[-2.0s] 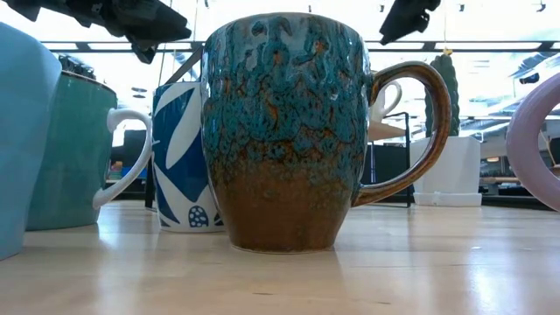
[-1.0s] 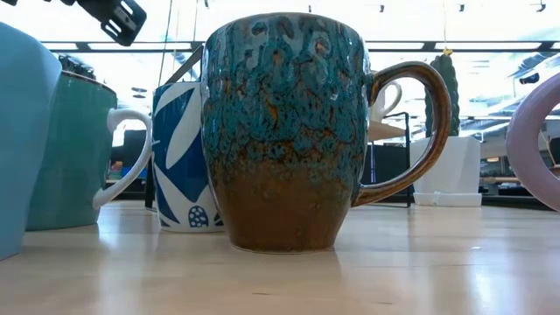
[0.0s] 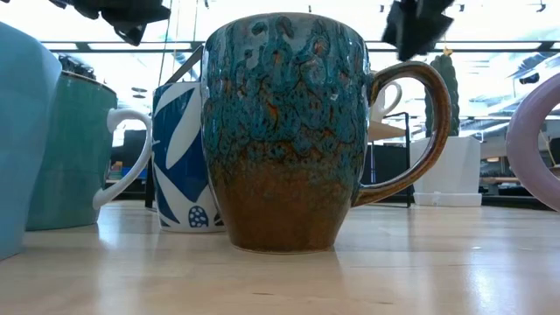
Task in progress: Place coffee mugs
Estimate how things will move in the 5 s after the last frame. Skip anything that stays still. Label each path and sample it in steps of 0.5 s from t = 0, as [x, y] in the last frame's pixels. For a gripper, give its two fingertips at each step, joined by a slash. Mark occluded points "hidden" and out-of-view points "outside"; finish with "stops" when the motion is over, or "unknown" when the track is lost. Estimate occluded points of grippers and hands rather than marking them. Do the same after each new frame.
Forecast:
pink ribbed mug: [541, 142] [541, 142] [541, 142] [541, 142] [541, 143] [533, 138] [488, 96] [419, 60] [350, 48] [339, 64] hidden
robot's left gripper: [168, 12]/[160, 2] [185, 16]/[181, 10] [194, 23]/[192, 18] stops
robot's right gripper: [428, 22]/[407, 61] [495, 38]/[482, 80] [530, 26]/[506, 69] outside/[542, 91] outside outside [508, 99]/[502, 101] [366, 45]/[364, 49] [320, 34]/[320, 36] [309, 48]/[309, 50] [304, 60]/[304, 62]

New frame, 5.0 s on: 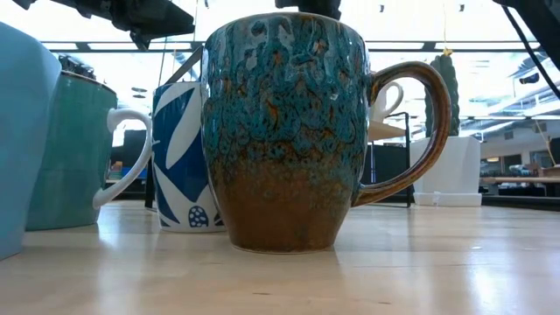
robot's left gripper: [193, 27]/[192, 20] [193, 27]/[192, 20] [193, 27]/[192, 21] [200, 48]/[199, 42] [207, 47]/[207, 41] [242, 41]/[241, 34] [261, 52]/[262, 39] [263, 65]/[264, 53] [275, 62]/[276, 50] [271, 72]/[275, 65] [267, 70]/[274, 66]
robot's right gripper: [304, 60]/[304, 62] [296, 58]/[295, 61] [288, 55]/[288, 59] [283, 52]/[283, 58] [284, 50]/[284, 56] outside outside [369, 12]/[368, 22] [384, 47]/[382, 55] [382, 56]/[380, 64] [371, 41]/[369, 50]

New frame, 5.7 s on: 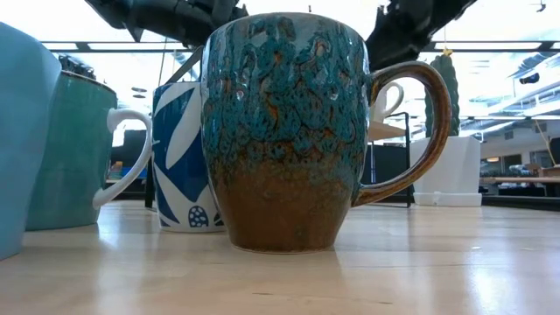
robot's left gripper: [277, 56]/[281, 47] [275, 77]/[281, 68] [273, 79]/[280, 75] [273, 80]/[278, 76] [277, 79]/[281, 74] [281, 93]/[287, 89] [280, 89]/[286, 84] [277, 90]/[285, 87] [266, 88]/[272, 83] [257, 86]/[264, 82] [260, 81]/[268, 81]
robot's right gripper: [348, 71]/[351, 75] [317, 86]/[323, 86] [311, 86]/[318, 88] [312, 89]/[319, 90] [307, 89]/[312, 91] [308, 90]/[313, 91] [308, 87]/[315, 89] [308, 88]/[315, 89] [318, 72]/[324, 73] [340, 59]/[345, 59] [346, 55]/[350, 56]

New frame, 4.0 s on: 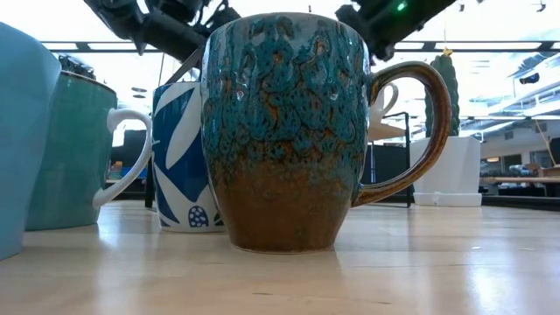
robot's left gripper: [266, 88]/[272, 83] [257, 86]/[264, 82] [260, 81]/[268, 81] [261, 76]/[271, 76] [265, 70]/[272, 67] [270, 71]/[275, 64] [273, 59]/[279, 48] [280, 90]/[289, 84] [283, 91]/[297, 81] [288, 94]/[303, 88] [281, 89]/[296, 83]
robot's right gripper: [318, 72]/[324, 73] [340, 59]/[345, 59] [346, 55]/[350, 56] [348, 55]/[352, 56] [363, 47]/[365, 50] [351, 32]/[354, 35] [349, 30]/[351, 31] [352, 29]/[354, 31] [359, 35]/[361, 37] [364, 33]/[366, 35] [364, 33]/[366, 35]

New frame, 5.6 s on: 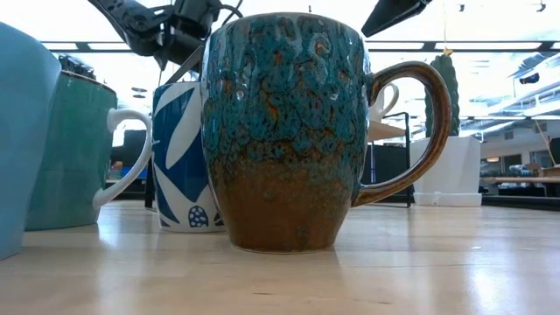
robot's left gripper: [271, 91]/[282, 87] [264, 87]/[276, 86] [261, 92]/[272, 92] [261, 101]/[272, 101] [258, 94]/[270, 95] [259, 85]/[269, 83] [261, 97]/[274, 97] [258, 82]/[270, 82] [268, 79]/[271, 75] [272, 72]/[273, 64] [278, 53]/[277, 42]
robot's right gripper: [364, 32]/[366, 34] [361, 29]/[363, 31] [360, 28]/[362, 31] [360, 28]/[362, 31] [360, 27]/[362, 30] [360, 27]/[362, 30] [360, 24]/[362, 27] [360, 25]/[362, 28] [375, 39]/[378, 43] [389, 37]/[390, 42] [372, 27]/[373, 31]

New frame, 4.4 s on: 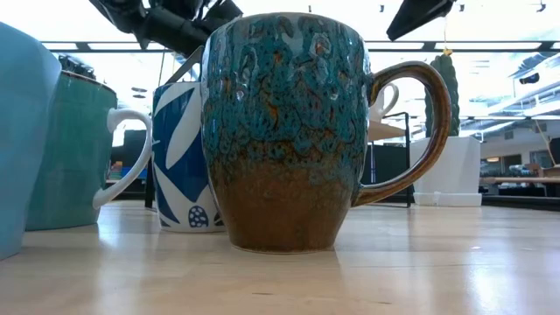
robot's left gripper: [268, 78]/[271, 72] [281, 52]/[280, 41] [265, 45]/[267, 35] [262, 61]/[264, 53] stops
robot's right gripper: [388, 36]/[390, 40] [380, 27]/[381, 31] [352, 37]/[350, 40] [343, 63]/[338, 64] [345, 81]/[337, 80] [344, 85]/[333, 84] [346, 97]/[336, 96] [352, 97]/[341, 96] [353, 97]/[343, 96] [354, 86]/[344, 84] [358, 59]/[350, 56]

